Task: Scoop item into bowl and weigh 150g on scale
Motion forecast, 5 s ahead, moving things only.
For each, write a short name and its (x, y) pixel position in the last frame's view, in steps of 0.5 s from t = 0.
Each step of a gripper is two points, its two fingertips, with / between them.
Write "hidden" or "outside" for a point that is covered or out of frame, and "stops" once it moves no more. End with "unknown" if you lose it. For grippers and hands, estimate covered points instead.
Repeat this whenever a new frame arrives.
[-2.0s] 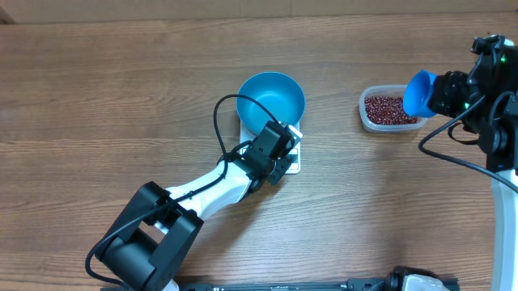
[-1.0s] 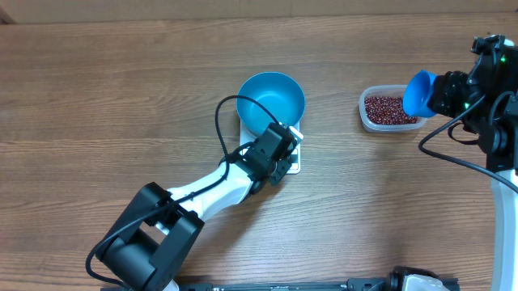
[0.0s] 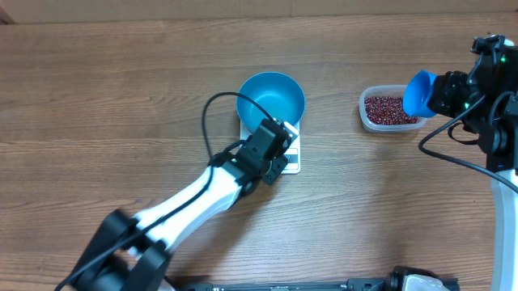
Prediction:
blue scoop: (422, 94) (423, 93) (424, 92) (424, 92) (424, 92) (424, 92) (424, 92) (424, 92) (419, 100) (416, 107) (419, 104)
robot's left gripper: (271, 153)/(271, 153) (246, 139)/(280, 163) (233, 135)/(271, 160) (229, 142)/(268, 169) (212, 137)/(254, 160) (216, 137)/(256, 161) (221, 140)/(259, 162) stops
robot's right gripper: (438, 82)/(438, 82) (439, 81)/(439, 81) (440, 81)/(440, 81) (440, 81)/(440, 81) (440, 81)/(440, 81) (440, 81)/(440, 81) (440, 81)/(440, 81) (440, 81)/(440, 81) (435, 89)/(435, 89) (421, 94)/(421, 94) (413, 85)/(413, 85)

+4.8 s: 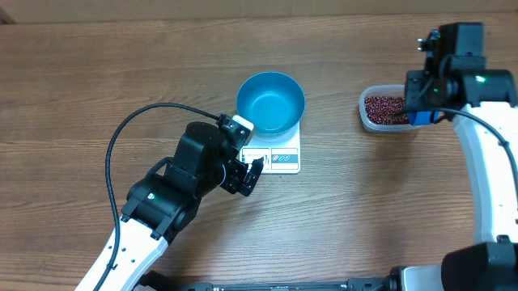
blue scoop: (422, 107) (415, 101) (411, 105) (407, 106) (403, 106) (398, 107) (398, 103) hidden hidden (399, 104) (397, 105)
robot's right gripper: (421, 89)/(421, 89) (412, 82)/(412, 82) (405, 88)/(405, 88) (396, 91)/(396, 91) (391, 92)/(391, 92) (386, 93)/(386, 93) (395, 91)/(395, 91) (388, 87)/(388, 87) (392, 86)/(392, 86) (390, 92)/(390, 92) (382, 95)/(382, 95)

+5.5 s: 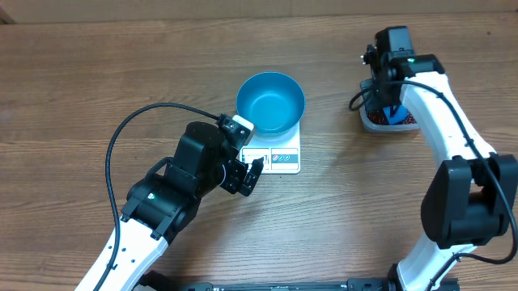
blue scoop: (395, 106) (395, 107) (396, 107) (394, 107) (392, 107) (394, 107) (396, 106) (402, 103) (410, 96) (410, 86) (380, 67)
robot's right gripper: (379, 97)/(379, 97) (388, 94)/(388, 94) (386, 97)/(386, 97) (382, 98)/(382, 98) (383, 97)/(383, 97) (404, 97)/(404, 97) (402, 99)/(402, 99) (420, 97)/(420, 97) (431, 91)/(431, 91) (434, 84)/(434, 84) (403, 63)/(403, 63)

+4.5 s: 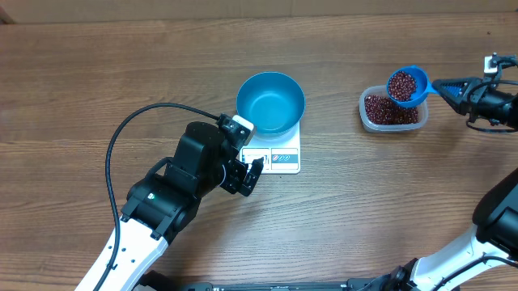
blue scoop: (410, 86) (380, 67) (330, 82) (289, 95) (287, 93) (285, 86) hidden hidden hidden hidden hidden
robot's right gripper: (434, 84)/(434, 84) (403, 63)/(403, 63) (332, 69)/(332, 69) (292, 84)/(292, 84) (288, 79)/(288, 79) (288, 71)/(288, 71) (279, 74)/(279, 74) (280, 71)/(280, 71) (278, 68)/(278, 68) (279, 66)/(279, 66) (340, 54)/(340, 54)

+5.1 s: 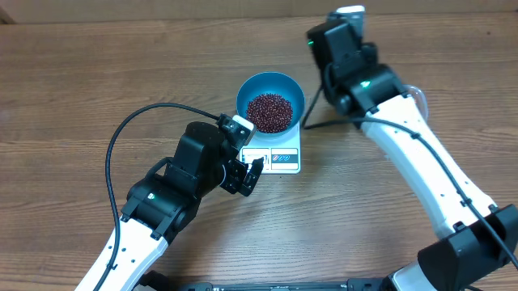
robot's right gripper: (356, 56)/(356, 56) (406, 68)/(406, 68) (394, 81)/(394, 81) (391, 87)/(391, 87) (392, 89)/(392, 89) (390, 93)/(390, 93) (384, 95)/(384, 95) (376, 96)/(376, 96) (372, 97)/(372, 97) (375, 94)/(375, 94) (378, 92)/(378, 92)

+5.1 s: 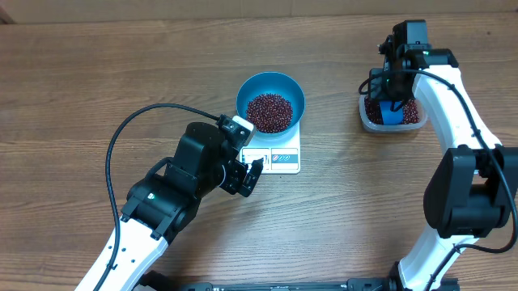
blue scoop: (392, 107) (389, 107) (389, 107) (388, 107) (393, 107) (394, 106) (398, 101) (408, 91) (405, 79) (386, 74) (345, 76)
robot's right gripper: (378, 92)/(378, 92) (379, 91)/(379, 91) (380, 91)/(380, 91) (379, 91)/(379, 91) (397, 97)/(397, 97) (402, 98)/(402, 98) (413, 94)/(413, 94) (434, 86)/(434, 86) (438, 73)/(438, 73) (423, 70)/(423, 70) (366, 70)/(366, 70)

